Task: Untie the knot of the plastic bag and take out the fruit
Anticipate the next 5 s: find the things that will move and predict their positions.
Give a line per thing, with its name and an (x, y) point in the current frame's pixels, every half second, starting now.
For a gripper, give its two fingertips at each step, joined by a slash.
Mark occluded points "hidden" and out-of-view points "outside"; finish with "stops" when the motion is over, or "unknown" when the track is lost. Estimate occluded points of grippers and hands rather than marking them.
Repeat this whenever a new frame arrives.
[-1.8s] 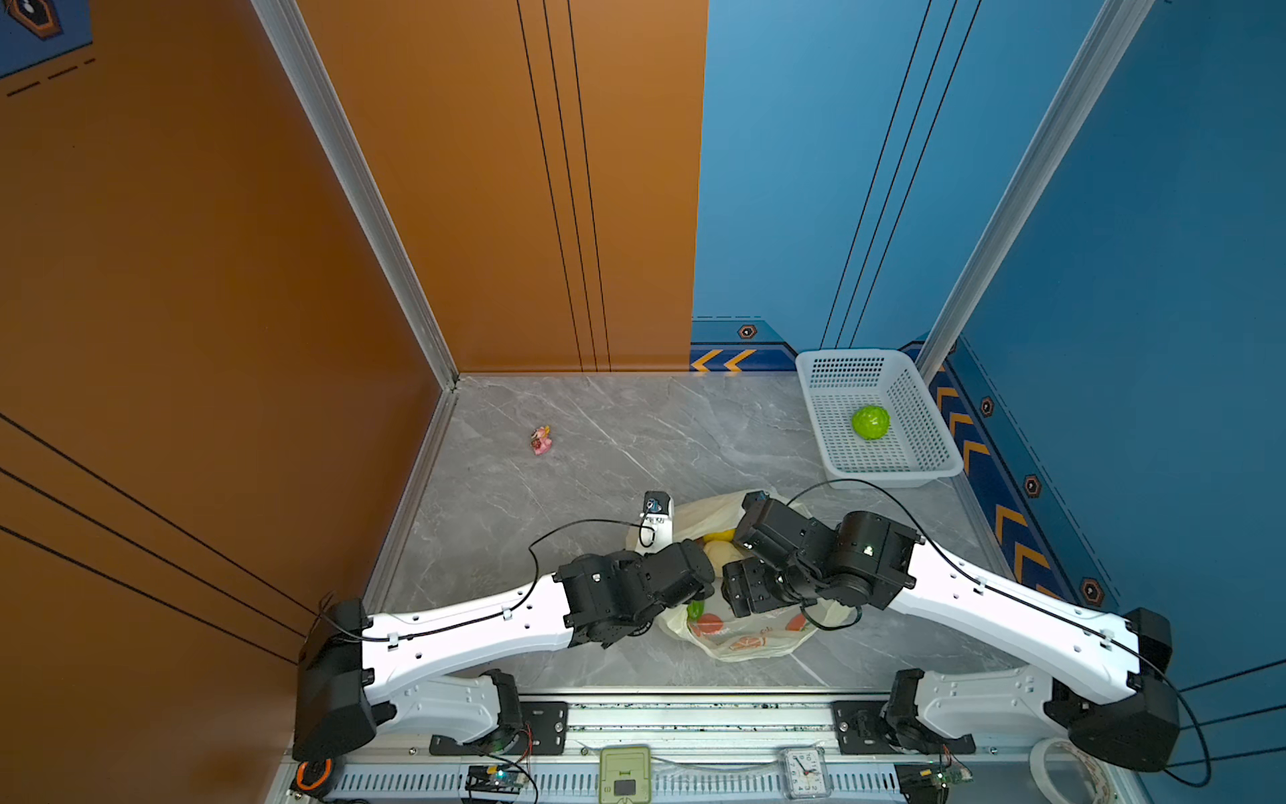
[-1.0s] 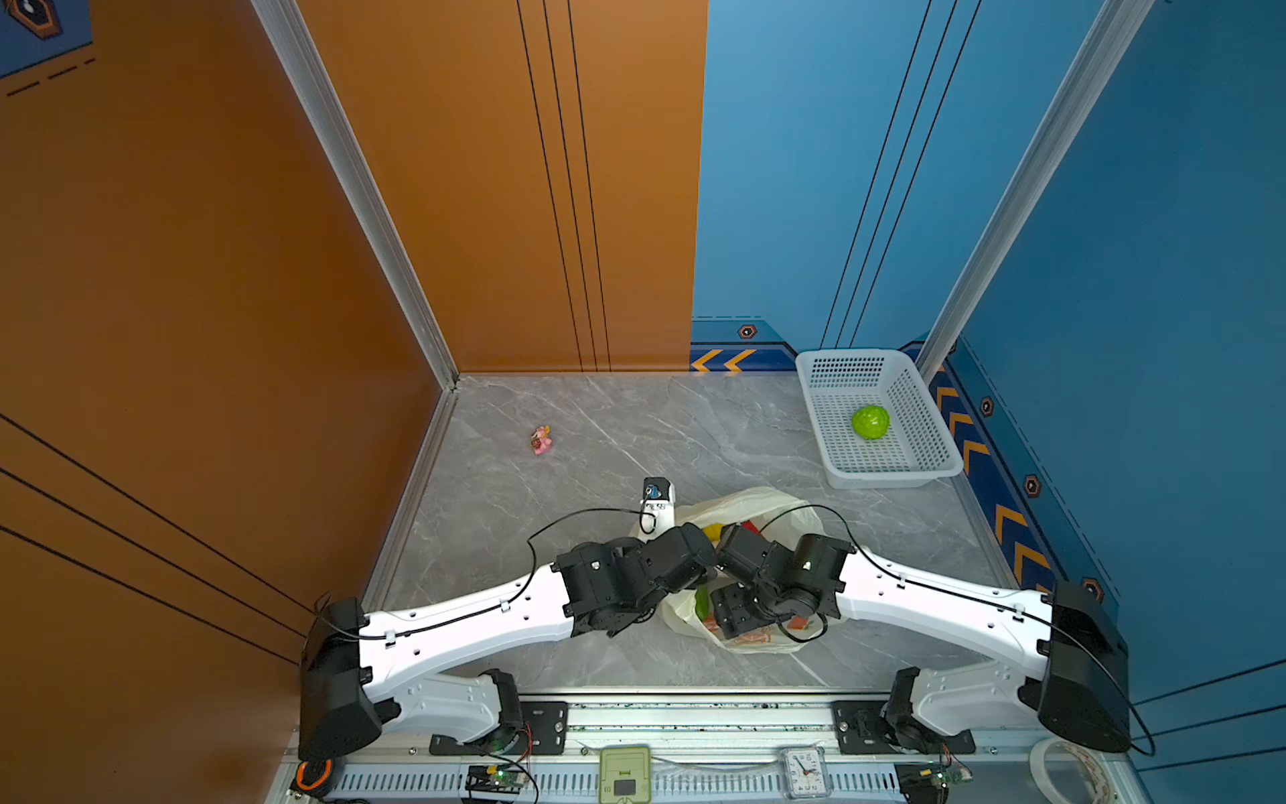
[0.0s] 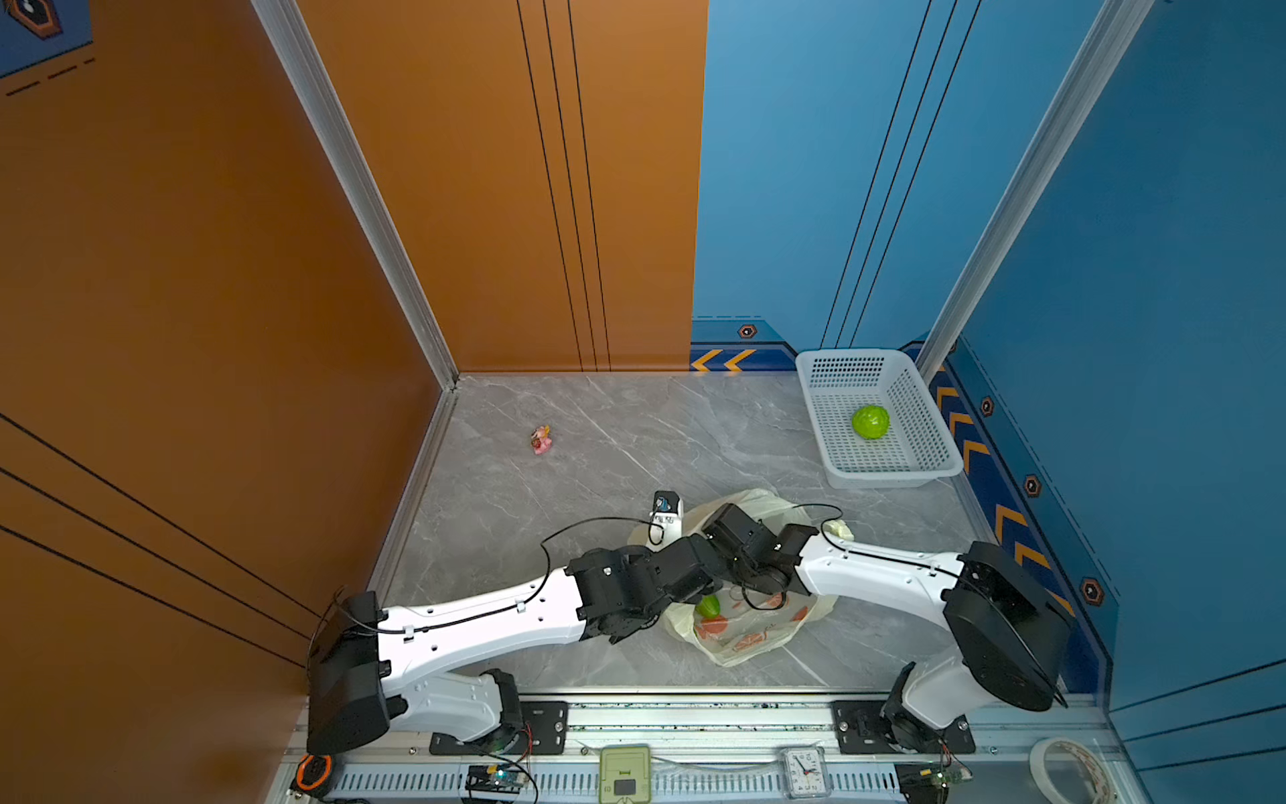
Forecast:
cream round fruit: hidden hidden hidden hidden (746, 496) (793, 432) (839, 425) (843, 438) stops
robot's right gripper: (703, 557)/(747, 571) (707, 554)/(737, 564) (708, 566)/(738, 574) (704, 574)/(735, 577) (723, 498)/(752, 506) (791, 404)/(816, 421) (829, 416)/(851, 433) (830, 427)/(857, 448) (845, 401)/(876, 424) (771, 432)/(809, 444) (709, 534)/(752, 527)

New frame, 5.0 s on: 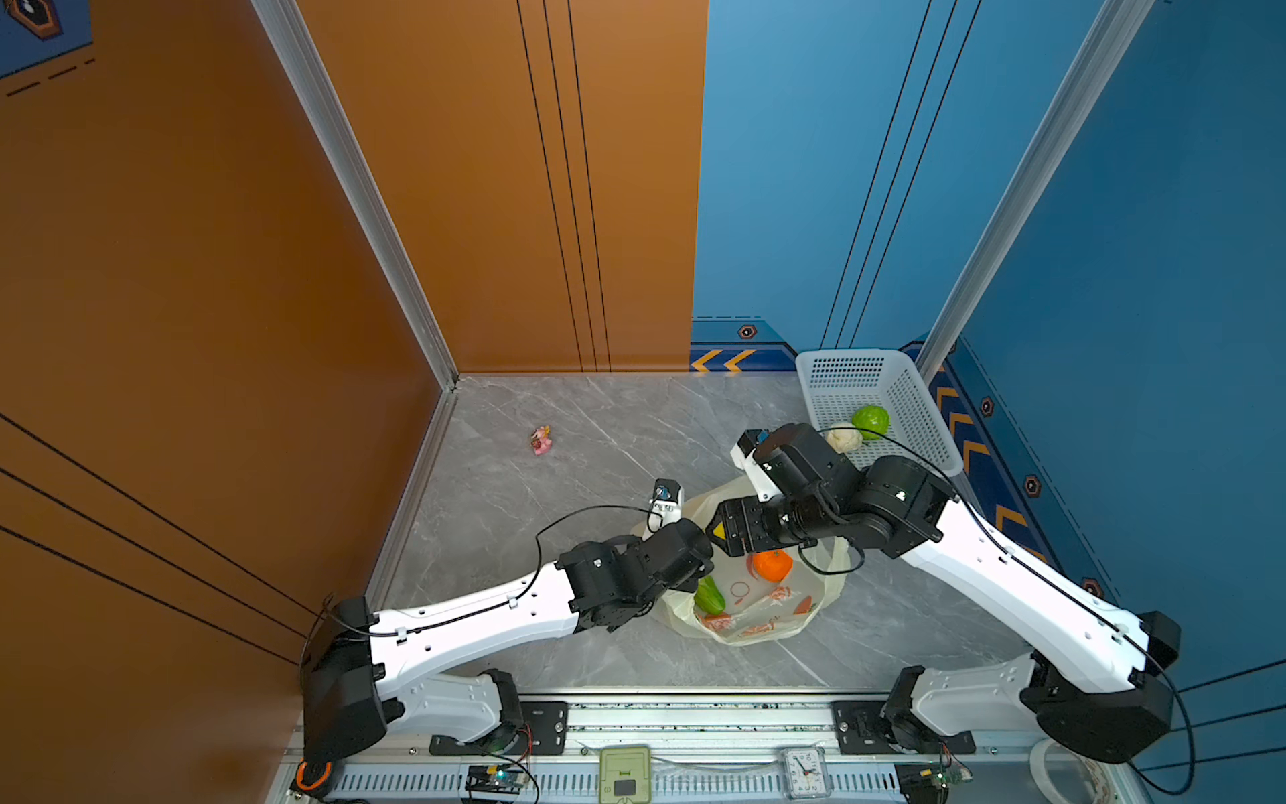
orange fruit: (770, 561) hidden hidden (748, 537) (746, 535) (743, 533) (745, 535) hidden (766, 507) (832, 420) (853, 435)
robot's left gripper: (681, 544)/(683, 544) (684, 539)/(685, 539) (690, 535)/(691, 535) (696, 552)/(697, 552) stops
robot's right gripper: (709, 534)/(752, 527) (735, 598)/(778, 582) (732, 603)/(772, 588) (742, 563)/(787, 554) (747, 559)/(793, 552) (747, 555)/(784, 549) (741, 561)/(774, 554) (733, 580)/(768, 570) (753, 494)/(789, 492) (814, 399)/(848, 408) (837, 424)/(867, 434)

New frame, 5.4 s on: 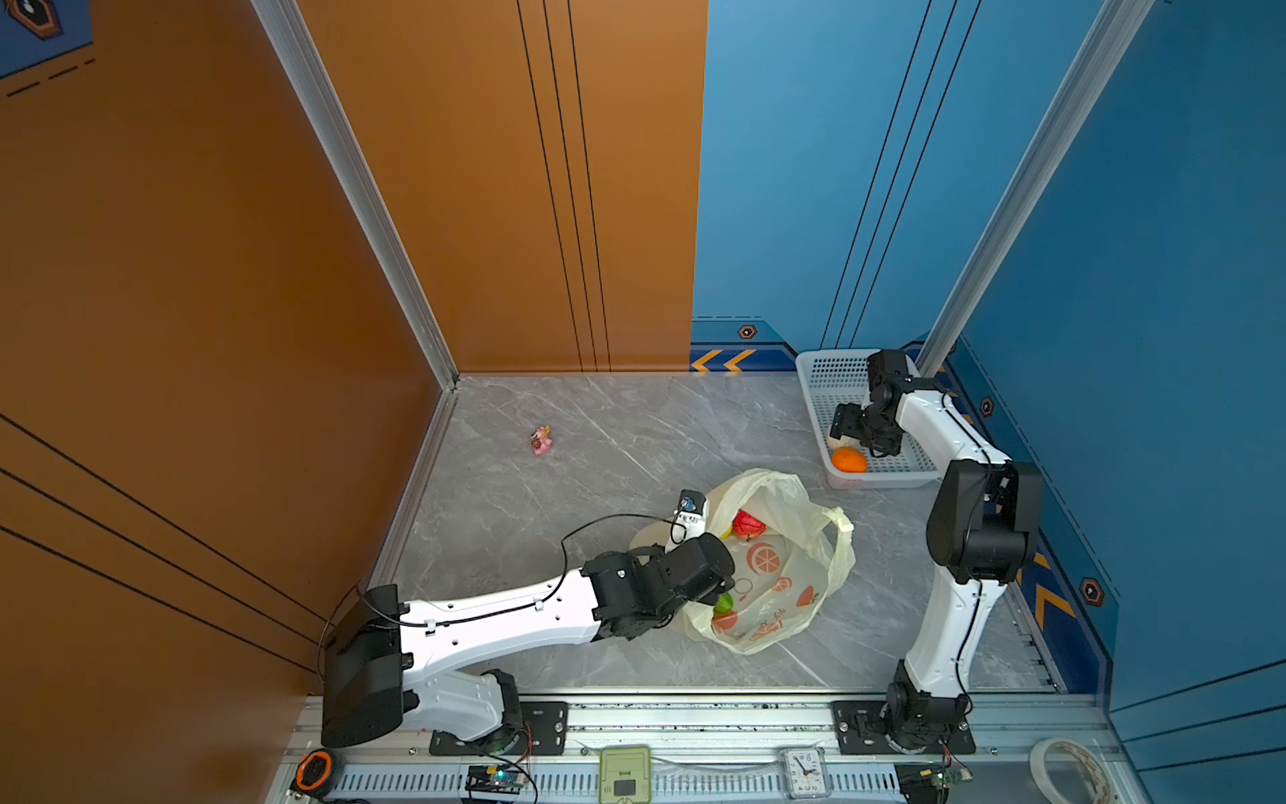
robot's right gripper: (835, 433)/(874, 445) (835, 413)/(876, 426) (761, 428)/(805, 434) (733, 510)/(777, 508) (745, 596)/(788, 581) (739, 593)/(774, 583) (730, 543)/(763, 553) (726, 512)/(757, 534) (738, 512)/(771, 533) (737, 509)/(768, 528) (739, 508)/(764, 523)

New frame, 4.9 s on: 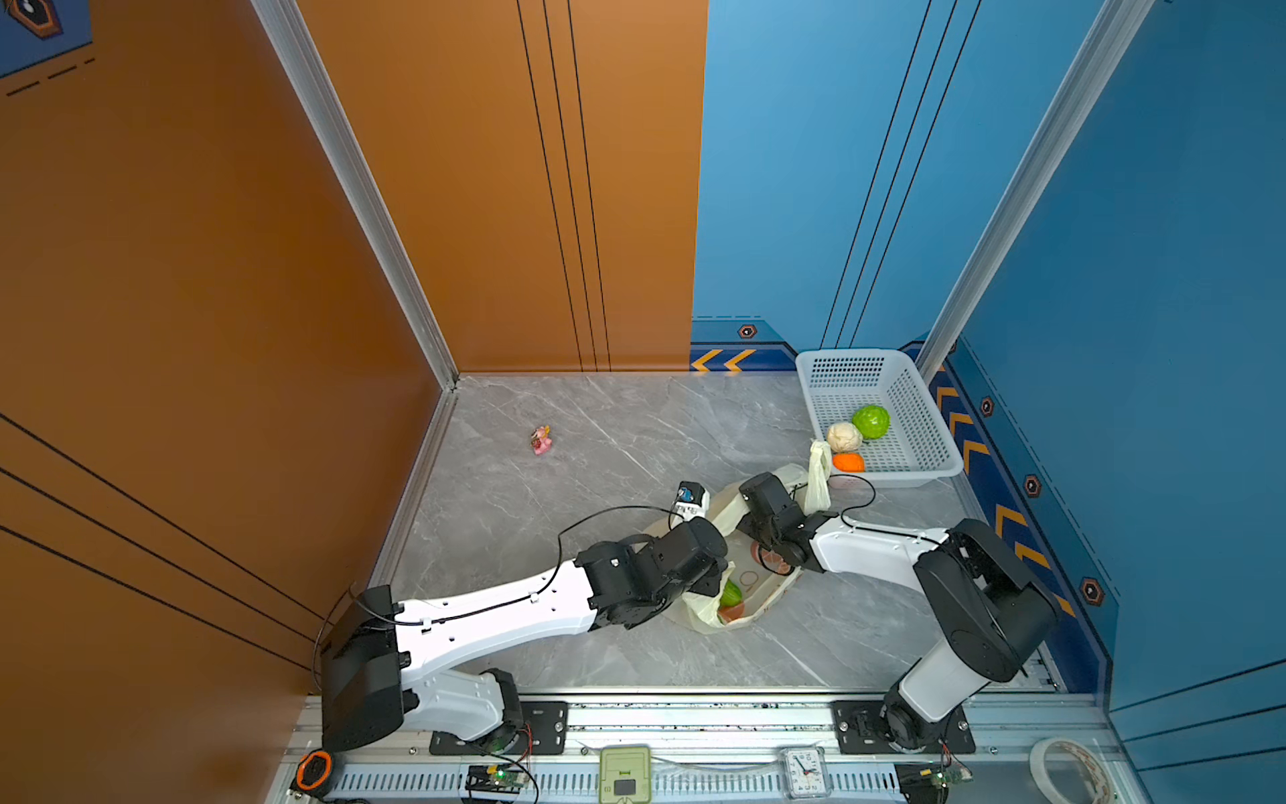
pale yellow plastic bag: (745, 545) (749, 558) (748, 574) (749, 571) (752, 569) (758, 565) (763, 565) stops
red apple: hidden hidden (742, 541) hidden hidden (752, 555) (769, 500) (821, 444) (880, 434) (880, 451) (875, 456)
elongated green fruit: (729, 591) (724, 602) (720, 616) (721, 613) stops
robot's right gripper: (739, 508)/(763, 522) (722, 525)/(747, 536) (726, 553)/(753, 561) (721, 554)/(755, 563) (722, 557)/(748, 565) (738, 563)/(765, 570) (753, 509)/(779, 517) (825, 411)/(848, 428) (868, 424)/(889, 441) (865, 428)/(894, 450) (847, 399)/(878, 421)

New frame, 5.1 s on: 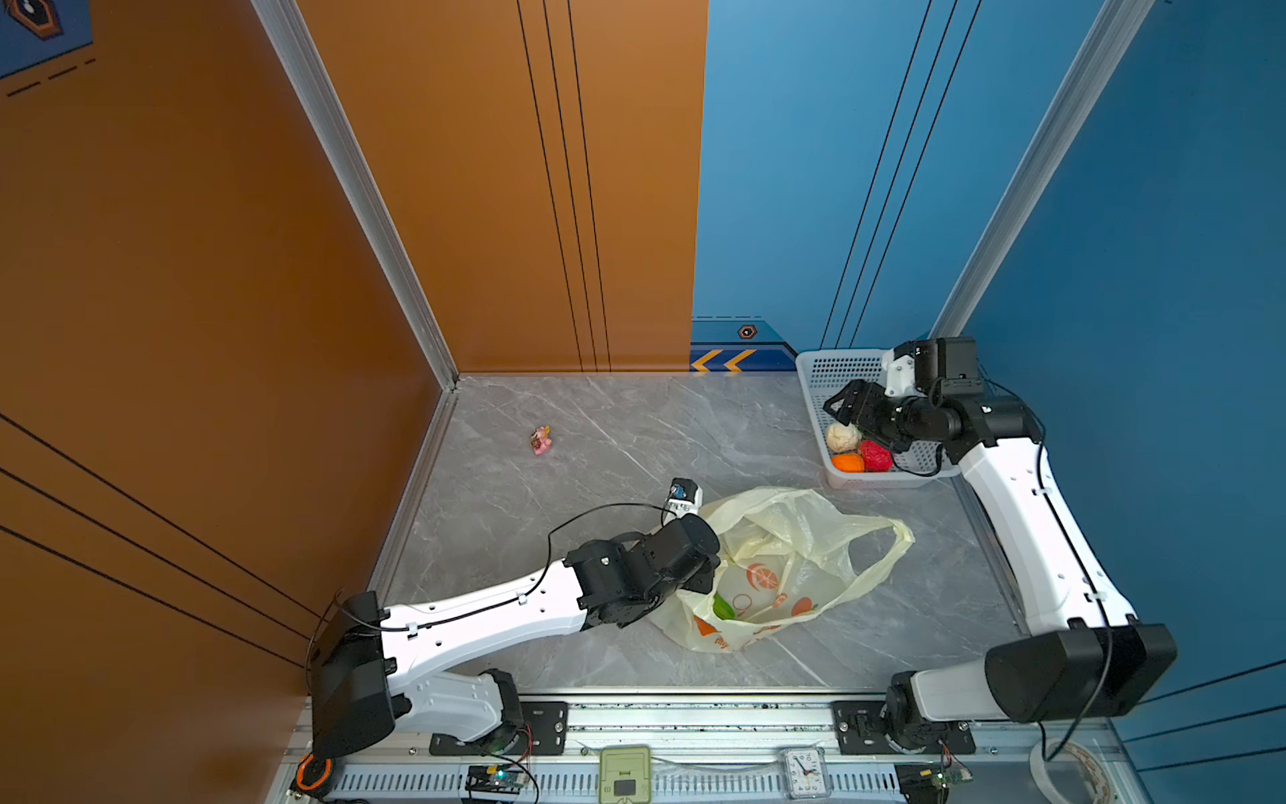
pale yellow plastic bag: (772, 567) (758, 567) (749, 565) (744, 565) (739, 567) (739, 565) (743, 564) stops
yellow lemon: hidden (705, 551) (704, 547) (707, 549) hidden hidden (726, 538) (729, 549) (774, 472) (852, 420) (894, 426)
robot's right gripper: (825, 407)/(857, 426) (751, 541)/(788, 547) (718, 580)/(753, 579) (703, 548)/(736, 559) (687, 536)/(719, 554) (694, 526)/(717, 541) (718, 542)/(744, 554) (724, 561)/(751, 567) (761, 465)/(784, 476) (847, 414)/(865, 433) (887, 413)/(907, 431)

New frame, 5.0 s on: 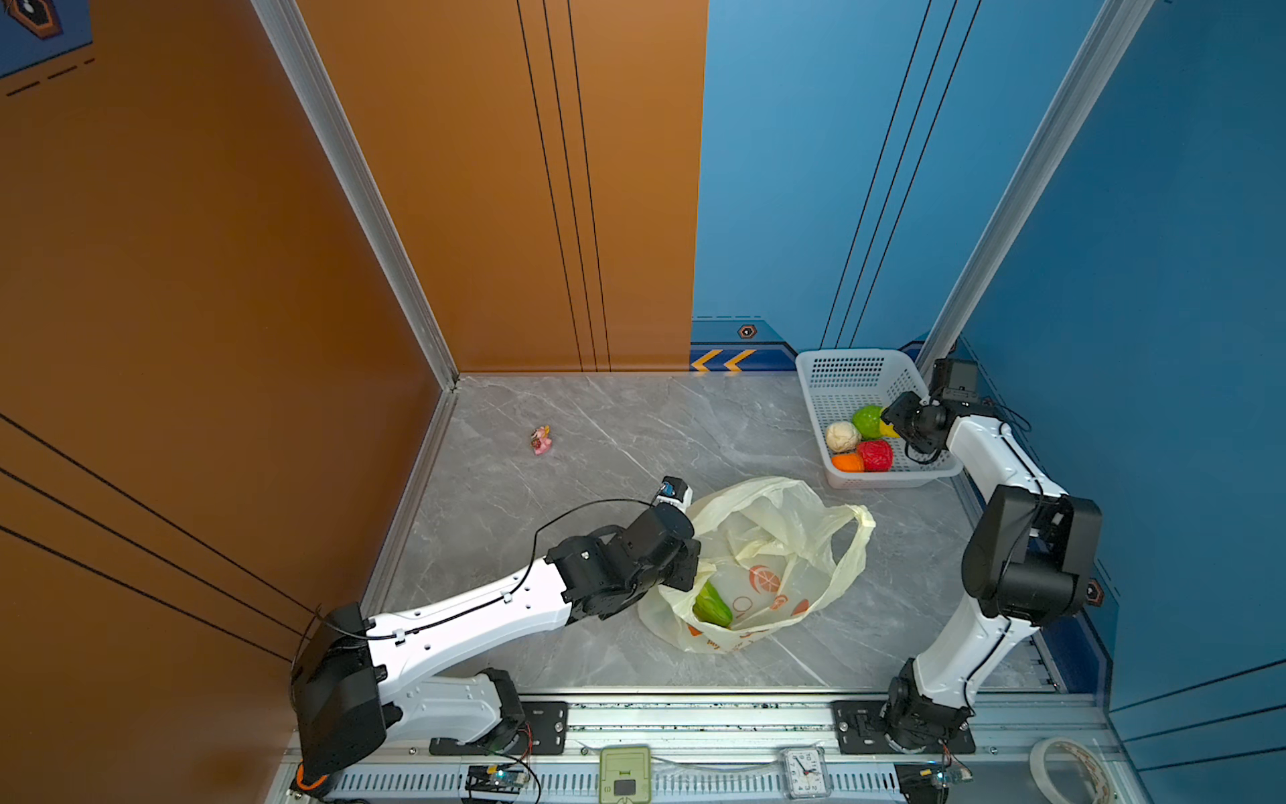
pale yellow plastic bag: (753, 563) (753, 563) (753, 563) (753, 565) (743, 567) (739, 570) (740, 584) (740, 578) (735, 577) (733, 579) (725, 573)
robot's left gripper: (690, 547)/(691, 547) (691, 547)/(692, 548) (691, 548)/(692, 548) (689, 545)/(690, 546) (687, 544)/(688, 544) (679, 545)/(680, 546) (679, 545)/(680, 546) (678, 554)/(679, 554) (669, 564)/(670, 565) (666, 563)/(667, 564) (662, 556)/(663, 556)
robot's right gripper: (887, 413)/(907, 431) (893, 415)/(925, 439) (851, 392)/(882, 413) (742, 476)/(778, 480) (725, 589)/(762, 579) (705, 651)/(738, 635) (692, 606)/(732, 604) (693, 583)/(732, 588) (667, 579)/(701, 582) (680, 580)/(702, 582) (702, 570)/(723, 572)

